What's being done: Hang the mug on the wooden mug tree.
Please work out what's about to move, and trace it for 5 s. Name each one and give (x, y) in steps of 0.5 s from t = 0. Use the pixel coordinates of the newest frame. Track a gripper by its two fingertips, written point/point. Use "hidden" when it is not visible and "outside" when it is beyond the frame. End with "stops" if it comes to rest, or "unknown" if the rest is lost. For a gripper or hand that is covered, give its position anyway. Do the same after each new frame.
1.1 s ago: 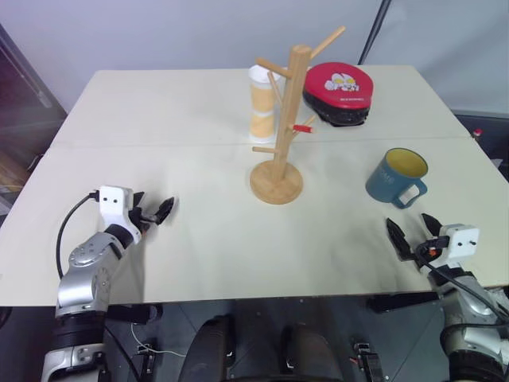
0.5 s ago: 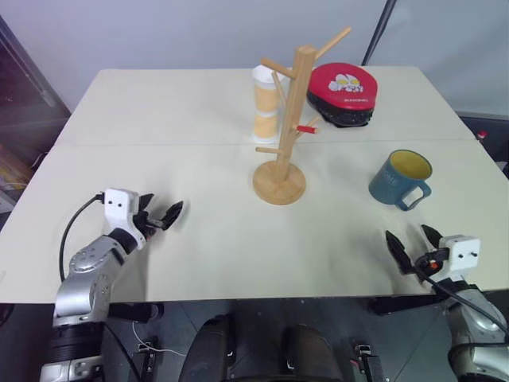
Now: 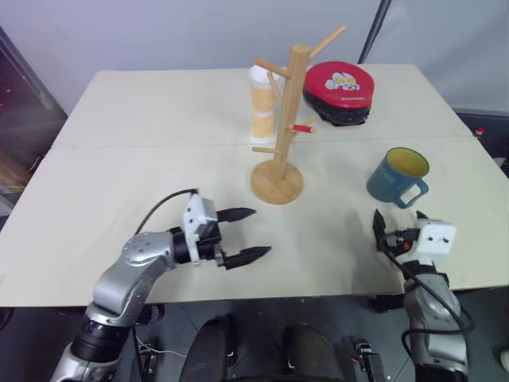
blue mug with yellow interior: (398, 177) (398, 177) (398, 176) (389, 174) (352, 177) (315, 180) (298, 171) (294, 163) (289, 158) (286, 157) (292, 157)
left gripper: (256, 211)/(271, 247) (275, 211)/(289, 252) (275, 211)/(289, 252) (272, 207)/(286, 248) (255, 195)/(270, 234) (238, 184)/(254, 220) (226, 173)/(243, 208) (227, 168)/(245, 203) (228, 160)/(247, 196) (220, 156)/(241, 189) (183, 156)/(209, 173)
right gripper: (376, 209)/(417, 211) (396, 197)/(427, 202) (402, 195)/(418, 198) (399, 189)/(406, 190) (366, 177)/(372, 175) (333, 166)/(338, 160) (318, 149)/(323, 142) (312, 140)/(317, 133) (306, 136)/(315, 127) (314, 141)/(335, 127) (357, 164)/(382, 150)

